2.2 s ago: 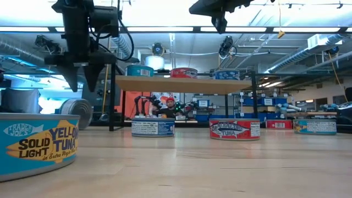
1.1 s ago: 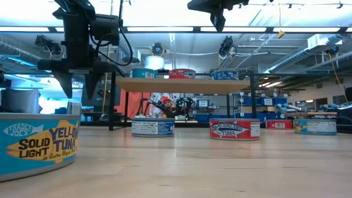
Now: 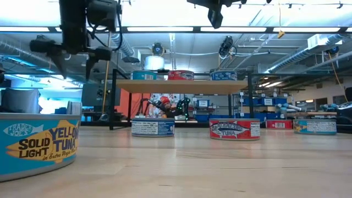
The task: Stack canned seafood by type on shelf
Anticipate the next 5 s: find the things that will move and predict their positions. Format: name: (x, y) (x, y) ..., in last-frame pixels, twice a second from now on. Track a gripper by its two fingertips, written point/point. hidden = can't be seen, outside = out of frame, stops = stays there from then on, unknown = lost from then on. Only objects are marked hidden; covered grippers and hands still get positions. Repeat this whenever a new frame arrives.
blue tuna can: (74, 115) (75, 115) (75, 115) (74, 115) (75, 116) (78, 116) (77, 115) (73, 106) (90, 75) (112, 40) (151, 12)
robot's left gripper: (67, 79)/(88, 81) (67, 86)/(89, 87) (67, 87)/(88, 87) (67, 92)/(88, 93) (64, 103)/(84, 107) (68, 111)/(87, 115) (71, 111)/(83, 114) (68, 102)/(79, 104) (82, 67)/(91, 70) (109, 36)/(115, 37) (146, 13)/(148, 13)
robot's right gripper: outside outside outside outside outside outside outside outside outside outside (194, 4)/(195, 8)

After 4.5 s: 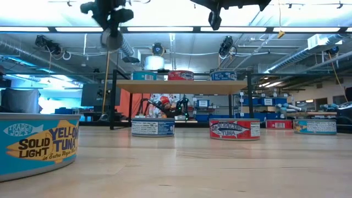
blue tuna can: (112, 40) (151, 12) (177, 0) hidden hidden hidden (207, 26) (211, 50) (215, 69) (216, 73) (217, 74)
robot's left gripper: (109, 36)/(115, 37) (146, 13)/(148, 13) outside outside outside outside outside outside outside stops
robot's right gripper: outside (194, 4)/(195, 8) outside outside outside outside outside/(205, 2) (209, 50)/(209, 46) (215, 70)/(214, 65) (215, 74)/(215, 68) (217, 76)/(217, 70)

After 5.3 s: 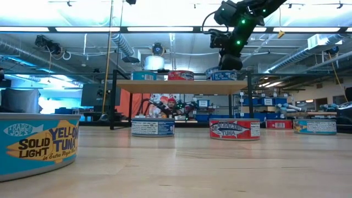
robot's left gripper: outside outside outside outside outside outside (158, 3)/(158, 2) outside outside outside outside
robot's right gripper: (219, 76)/(218, 70) (220, 76)/(220, 70) (215, 63)/(217, 59) (215, 65)/(216, 65) (216, 73)/(216, 73) (217, 68)/(217, 68) (203, 33)/(203, 33) (218, 7)/(218, 7) (262, 34)/(262, 34) (280, 73)/(280, 73) (282, 100)/(282, 100)

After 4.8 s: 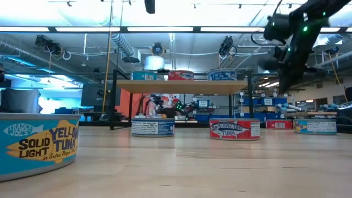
red tuna can: (279, 124) (279, 124) (279, 124) (282, 125) (288, 125) (289, 125) (295, 126) (301, 126) (310, 127) (320, 128) (330, 129)
teal tuna can: (315, 127) (315, 127) (315, 127) (315, 127) (315, 127) (316, 127) (322, 128) (329, 128) (336, 129) (344, 130) (351, 130)
robot's right gripper: (280, 93)/(280, 93) (283, 106)/(283, 106) (284, 115)/(284, 115) (285, 121)/(285, 121) (297, 115)/(297, 115) (293, 118)/(293, 118) (303, 121)/(303, 121) (313, 122)/(313, 122) (344, 121)/(344, 121) (334, 97)/(334, 98) (319, 107)/(320, 109)

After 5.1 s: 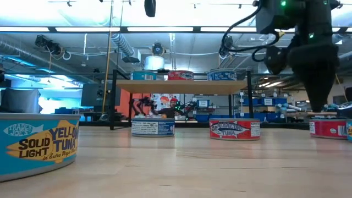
red tuna can: (330, 129) (329, 129) (282, 105) (280, 107) (285, 122) (306, 131) (303, 132) (303, 132) (316, 113) (327, 98) hidden
red tuna can: (235, 129) (235, 129) (235, 129) (232, 129) (206, 129) stops
robot's right gripper: (317, 112)/(318, 113) (320, 128)/(321, 127) (282, 81)/(282, 81) (269, 82)/(269, 83) (275, 87)/(275, 87) (305, 54)/(301, 66) (335, 93)/(316, 94) (336, 130)/(322, 126) (335, 128)/(330, 128) (319, 28)/(318, 28) (319, 33)/(319, 34)

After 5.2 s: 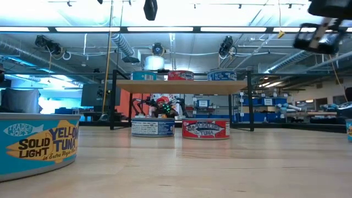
red tuna can: hidden hidden hidden hidden hidden (351, 126) (345, 106) (334, 107) (309, 109) (296, 111) (298, 111)
robot's right gripper: outside outside outside outside outside outside outside outside (339, 129)/outside (314, 60)/(324, 79) (269, 10)/(284, 29)

